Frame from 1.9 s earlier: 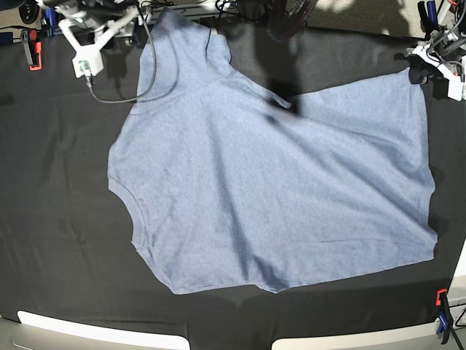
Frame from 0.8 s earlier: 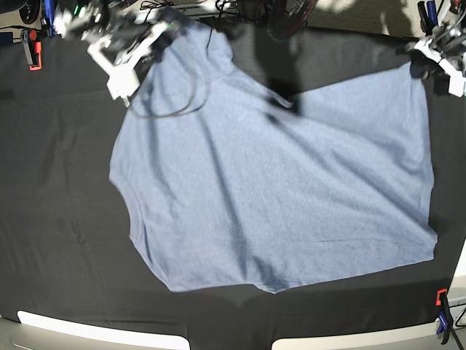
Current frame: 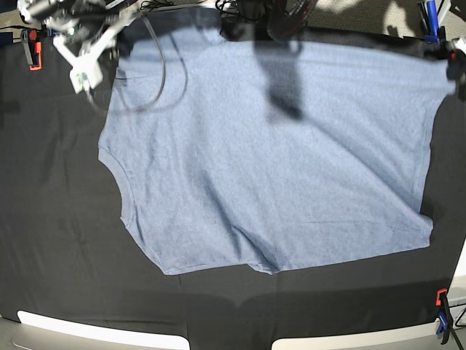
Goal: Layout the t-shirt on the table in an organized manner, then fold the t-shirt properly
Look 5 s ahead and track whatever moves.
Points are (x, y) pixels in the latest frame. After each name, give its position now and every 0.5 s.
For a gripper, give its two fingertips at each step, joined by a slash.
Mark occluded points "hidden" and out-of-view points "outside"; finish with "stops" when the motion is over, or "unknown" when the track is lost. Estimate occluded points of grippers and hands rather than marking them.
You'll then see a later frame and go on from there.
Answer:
blue t-shirt: (261, 141) (271, 175) (272, 182) (271, 182) (271, 182) (271, 182) (271, 182) (271, 182) (271, 181) (267, 166) (260, 142)
robot's left gripper: (457, 84)/(456, 84) (462, 130)/(461, 130) (434, 149)/(433, 149) (450, 146)/(437, 147) (437, 122)/(425, 123) (424, 120)/(423, 120) (423, 119)/(423, 119) (423, 119)/(423, 119) (424, 119)/(423, 119) (436, 105)/(435, 105) (438, 76)/(438, 76)
robot's right gripper: (124, 53)/(124, 53) (134, 126)/(133, 126) (158, 163)/(158, 163) (140, 158)/(125, 164) (135, 159)/(121, 164) (102, 120)/(87, 123) (104, 103)/(87, 104) (130, 114)/(115, 113) (135, 128)/(125, 127) (114, 103)/(113, 103) (97, 60)/(96, 60)

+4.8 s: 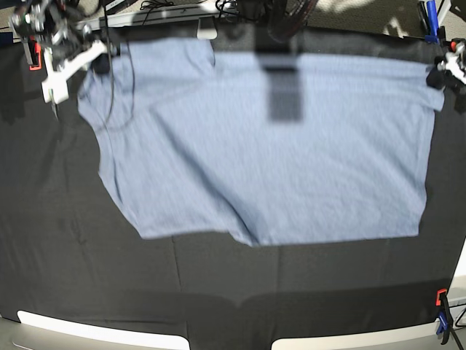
blue t-shirt: (260, 144) (260, 140) (259, 136) stops
robot's left gripper: (438, 86)/(437, 86) (438, 75)/(437, 75) (465, 107)/(453, 103) (462, 168)/(450, 169) (444, 227)/(431, 230) (425, 223)/(413, 227) (410, 219)/(402, 221) (405, 221)/(404, 221) (404, 220)/(404, 220) (405, 221)/(404, 221) (416, 240)/(416, 240)
robot's right gripper: (102, 67)/(101, 67) (99, 59)/(95, 59) (73, 65)/(61, 65) (75, 134)/(63, 134) (87, 194)/(72, 194) (96, 201)/(81, 201) (97, 204)/(83, 204) (124, 250)/(105, 253) (135, 224)/(117, 224) (140, 218)/(133, 218) (134, 240)/(133, 240)

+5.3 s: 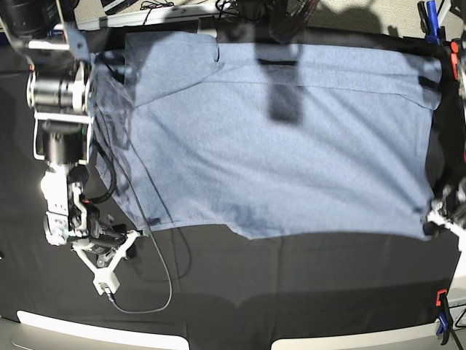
blue t-shirt: (264, 136) (264, 135) (264, 135) (264, 135) (264, 135) (263, 137) (261, 132) (261, 116) (261, 104) stops
robot's left gripper: (430, 234)/(429, 234) (414, 226)/(414, 226) (421, 231)/(420, 231) (421, 230)/(420, 230) (421, 229)/(420, 229) (432, 226)/(431, 226) (438, 210)/(438, 210) (448, 182)/(447, 182) (451, 147)/(450, 147) (459, 142)/(444, 143) (457, 169)/(441, 170)
robot's right gripper: (134, 249)/(134, 249) (139, 246)/(139, 246) (149, 231)/(129, 234) (153, 226)/(143, 228) (154, 228)/(154, 228) (137, 234)/(136, 235) (120, 233)/(119, 233) (102, 192)/(101, 192) (105, 136)/(104, 136) (120, 134)/(101, 139) (172, 197)/(152, 204)

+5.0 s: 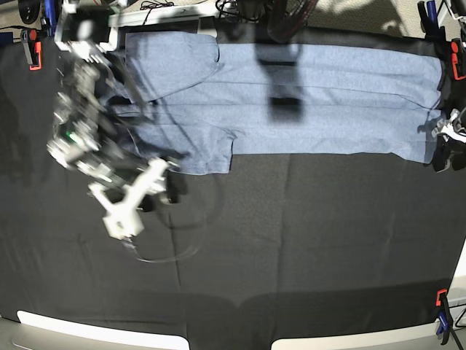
blue t-shirt: (261, 102) (261, 102) (261, 102) (261, 102) (262, 100) (262, 100) (262, 100) (262, 100) (262, 100) (268, 99) (287, 97)
robot's left gripper: (457, 169)/(441, 170) (457, 169)/(441, 170) (457, 169)/(441, 170) (457, 168)/(441, 168) (457, 168)/(441, 169) (457, 169)/(441, 169) (454, 154)/(438, 154) (451, 117)/(435, 117) (430, 113)/(420, 116) (420, 104)/(417, 105) (449, 109)/(448, 110)
robot's right gripper: (172, 197)/(152, 204) (168, 179)/(149, 187) (167, 159)/(150, 165) (172, 162)/(170, 162) (179, 136)/(179, 136) (197, 93)/(185, 103) (179, 131)/(164, 143) (160, 139)/(144, 149) (161, 140)/(145, 150) (161, 140)/(145, 151) (160, 153)/(144, 163)

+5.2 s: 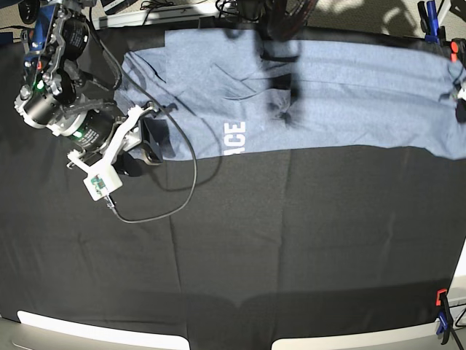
blue t-shirt: (294, 96) (270, 97) (250, 97) (247, 96) (246, 96) (246, 96) (246, 96) (246, 96) (247, 96) (255, 97) (298, 100)
robot's left gripper: outside/(465, 123) (402, 122)/(401, 122) (310, 123)/(309, 123) (272, 130)/(253, 121) (349, 114)/(330, 106) (260, 68)/(245, 53) (370, 148)/(352, 138) (387, 144)/(370, 137) (390, 150)/(373, 143) (398, 148)/(381, 140) (441, 157)/(424, 151)
robot's right gripper: (160, 158)/(143, 169) (158, 160)/(141, 170) (159, 160)/(142, 171) (159, 160)/(142, 170) (157, 159)/(141, 170) (157, 158)/(141, 169) (116, 131)/(95, 138) (117, 101)/(100, 103) (171, 101)/(155, 105) (173, 120)/(171, 120) (312, 133)/(309, 135)

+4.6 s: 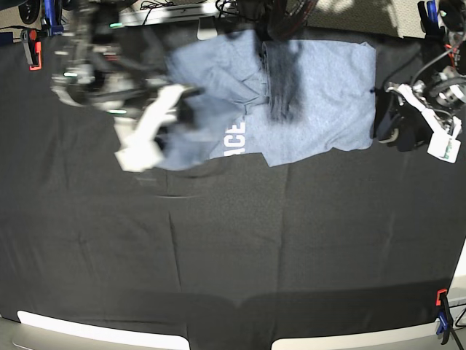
blue t-shirt: (268, 98) (306, 100) (328, 109) (334, 104) (334, 104) (341, 102) (343, 98) (341, 97) (345, 110) (350, 127) (355, 144)
robot's left gripper: (401, 148)/(383, 140) outside/(451, 156) outside outside (463, 165)/(448, 160) (464, 167)/(447, 162) outside/(465, 168) (436, 137)/(436, 137) (379, 56)/(379, 56) (373, 76)/(373, 76) (394, 148)/(394, 148)
robot's right gripper: (192, 128)/(189, 129) (326, 137)/(324, 140) (385, 136)/(382, 138) (421, 107)/(406, 135) (338, 164)/(316, 183) (374, 109)/(357, 131) (409, 71)/(398, 96) (320, 178)/(320, 178) (315, 177)/(315, 177) (312, 172)/(312, 172) (306, 149)/(306, 149)

